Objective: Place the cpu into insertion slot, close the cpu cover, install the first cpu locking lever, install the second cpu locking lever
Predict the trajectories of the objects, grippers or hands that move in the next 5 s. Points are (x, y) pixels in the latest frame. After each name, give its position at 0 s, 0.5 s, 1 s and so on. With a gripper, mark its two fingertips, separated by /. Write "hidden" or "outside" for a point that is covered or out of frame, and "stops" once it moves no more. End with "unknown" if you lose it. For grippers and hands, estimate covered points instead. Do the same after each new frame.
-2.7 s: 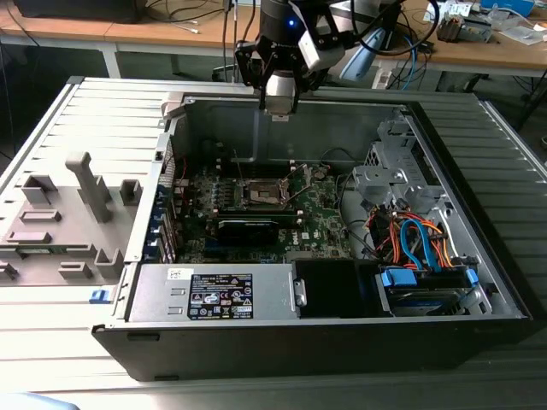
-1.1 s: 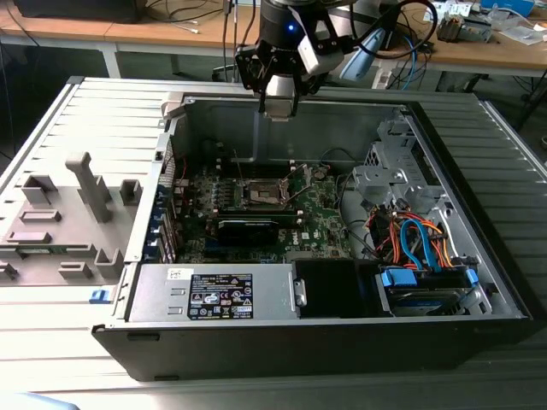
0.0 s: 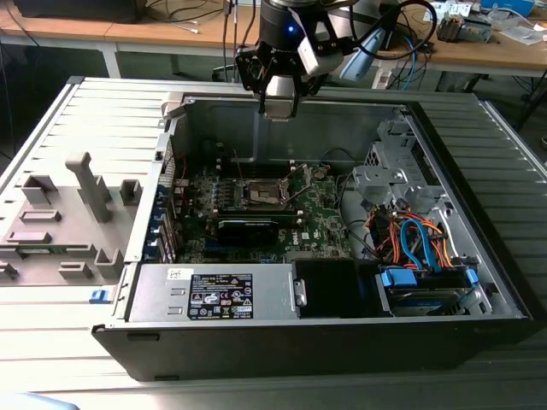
silver square CPU chip: (279, 109) (279, 110) (279, 111) (278, 112) (278, 113) (278, 114) (278, 115) (278, 115) (277, 117) stops
gripper: (290, 114)/(264, 113) (290, 115)/(263, 113) (290, 115)/(263, 114) (290, 117)/(263, 115) (290, 118)/(263, 116) (290, 119)/(263, 117) (290, 119)/(263, 118) (290, 120)/(263, 118) (290, 121)/(263, 120) stops

